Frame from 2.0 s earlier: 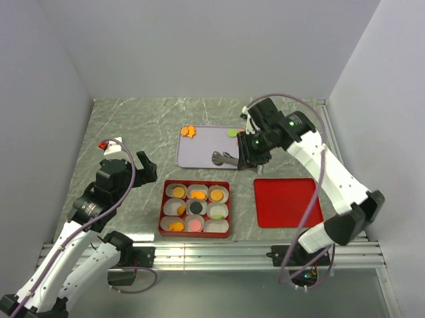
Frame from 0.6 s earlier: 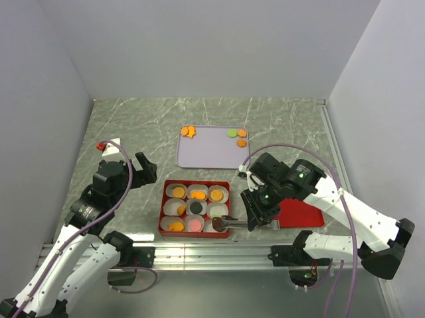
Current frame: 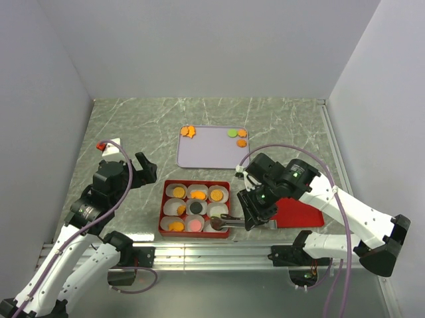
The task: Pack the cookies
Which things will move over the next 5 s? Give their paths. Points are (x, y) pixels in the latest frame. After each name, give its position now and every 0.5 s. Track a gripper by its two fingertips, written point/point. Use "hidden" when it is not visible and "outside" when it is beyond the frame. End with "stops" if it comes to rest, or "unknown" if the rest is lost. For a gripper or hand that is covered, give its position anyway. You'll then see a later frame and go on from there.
metal tongs: (243, 223) (242, 220) (234, 208) (240, 161) (265, 127) (274, 123) (275, 131) (277, 135) stops
robot's right gripper: (247, 229)/(255, 225) (246, 227)/(255, 223) (238, 216)/(247, 212) (238, 164)/(248, 164) (260, 135)/(268, 137) (269, 132)/(277, 134) (267, 141)/(279, 144) (267, 144)/(283, 148) (253, 164)/(271, 167) (250, 190)/(261, 191) (250, 195)/(254, 195)

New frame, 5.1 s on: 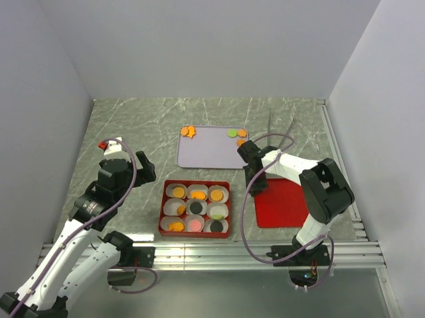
red tin lid: (288, 203) (283, 196) (262, 167) (233, 140) (212, 120) (194, 103) (187, 106) (182, 107) (185, 105) (191, 111) (189, 125)
robot's left gripper: (130, 170)/(153, 165) (129, 171)/(152, 165) (132, 155)/(156, 149) (155, 130)/(174, 125) (158, 125)/(161, 121) (164, 127)/(157, 125) (178, 126)/(168, 122) (178, 117)/(168, 109) (173, 111)/(166, 106) (170, 112)/(166, 108) (163, 115)/(161, 114)
robot's right gripper: (252, 195)/(254, 195) (253, 191)/(253, 191) (247, 158)/(247, 158) (213, 123)/(213, 123) (213, 96)/(213, 96) (211, 80)/(211, 80) (205, 84)/(205, 84) (197, 83)/(197, 83) (209, 79)/(209, 79) (228, 92)/(220, 97) (225, 114)/(219, 120)

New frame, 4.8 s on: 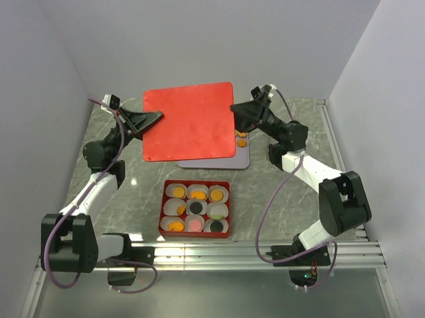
red tin lid: (189, 122) (189, 131) (191, 143) (196, 164) (206, 184) (194, 193) (187, 197) (189, 201) (194, 201) (197, 203) (197, 204)
robot's left gripper: (163, 113)/(162, 113) (163, 120)/(162, 119) (168, 136)/(168, 134) (168, 160)/(173, 150) (152, 183)/(165, 171) (147, 189)/(161, 176) (146, 201)/(160, 187) (154, 208)/(167, 195) (157, 209)/(171, 195) (162, 211)/(176, 198) (161, 209)/(176, 197)
robot's right gripper: (229, 107)/(222, 113) (225, 120)/(220, 125) (217, 135)/(218, 136) (219, 155)/(220, 156) (226, 172)/(226, 173) (213, 179)/(213, 180) (203, 186)/(203, 187) (207, 190)/(207, 191) (213, 192)/(214, 193) (217, 192)/(219, 194) (225, 195)/(230, 199)

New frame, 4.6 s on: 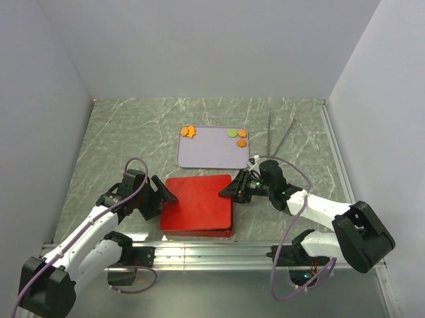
robot's left gripper: (162, 212)/(176, 198) (162, 209)/(176, 196) (163, 208)/(178, 196) (164, 202)/(180, 193) (165, 201)/(184, 193) (167, 201)/(186, 194) (169, 202)/(187, 195) (170, 202)/(189, 195) (170, 202)/(189, 195) (168, 200)/(189, 193) (156, 192)/(176, 183)
robot's right gripper: (219, 193)/(221, 196) (227, 195)/(231, 199) (236, 194)/(242, 198) (234, 196)/(240, 201) (233, 195)/(238, 200) (236, 194)/(242, 198) (230, 189)/(232, 190) (223, 205)/(223, 205) (223, 210)/(223, 210) (225, 205)/(225, 205) (224, 193)/(224, 193)

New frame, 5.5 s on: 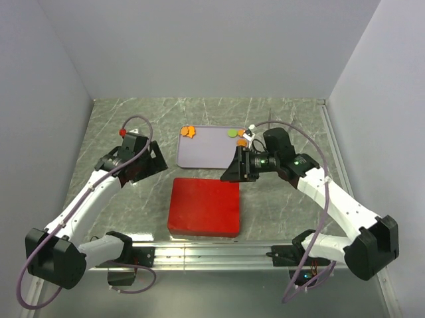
robot's left gripper: (146, 176)/(166, 167) (137, 156)/(159, 147) (117, 159)/(140, 150) (114, 159)/(136, 149) (115, 158)/(136, 149) (116, 154)/(138, 148) stops
robot's right gripper: (221, 178)/(229, 180) (233, 178)/(241, 175) (241, 169)/(256, 164) (247, 153)/(267, 153) (240, 153)/(260, 153) (235, 153)/(255, 153) (258, 148)/(280, 150) (285, 154)/(305, 161) (282, 151)/(302, 154) (280, 149)/(300, 151) (280, 149)/(300, 151)

